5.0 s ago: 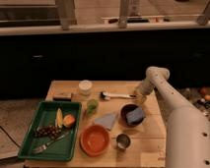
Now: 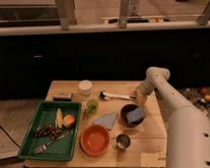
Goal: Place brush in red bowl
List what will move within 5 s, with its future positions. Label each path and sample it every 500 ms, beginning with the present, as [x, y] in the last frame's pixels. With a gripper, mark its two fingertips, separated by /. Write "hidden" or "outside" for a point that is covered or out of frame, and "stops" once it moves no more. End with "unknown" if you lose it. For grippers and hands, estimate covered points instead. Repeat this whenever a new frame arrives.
robot's right gripper: [140, 107]/[137, 91] [140, 107]/[137, 92] [140, 105]/[138, 94] [140, 103]/[139, 95] [141, 101]/[140, 97] [141, 97]/[141, 95] [141, 101]/[138, 90] [138, 103]/[134, 87] [134, 102]/[128, 85] [129, 102]/[122, 87] [124, 100]/[121, 94]

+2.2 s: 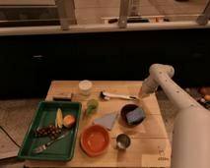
white brush with black bristles: [117, 96] [117, 96] [117, 96] [117, 96] [117, 96] [117, 96] [117, 96] [118, 96] [118, 95] [119, 93] [120, 94]
robot's right gripper: [141, 98]/[140, 97] [142, 99]/[140, 94] [141, 103]/[137, 88] [137, 102]/[131, 86] [131, 102]/[125, 86] [126, 102]/[121, 89] [123, 98]/[122, 95] [124, 96]/[124, 95] [126, 93]/[126, 92] [127, 91]/[127, 90] [127, 90]/[127, 89]

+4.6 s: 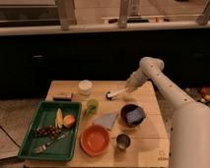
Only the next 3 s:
white brush with black bristles: [119, 92] [120, 94] [121, 97] [122, 99] [123, 101] [124, 103] [125, 106]
robot's right gripper: [127, 90]/[127, 89] [127, 90]/[127, 89] [128, 90]/[128, 89] [130, 91]/[129, 90] [131, 93]/[130, 92] [132, 96]/[132, 95] [134, 100]/[133, 98]

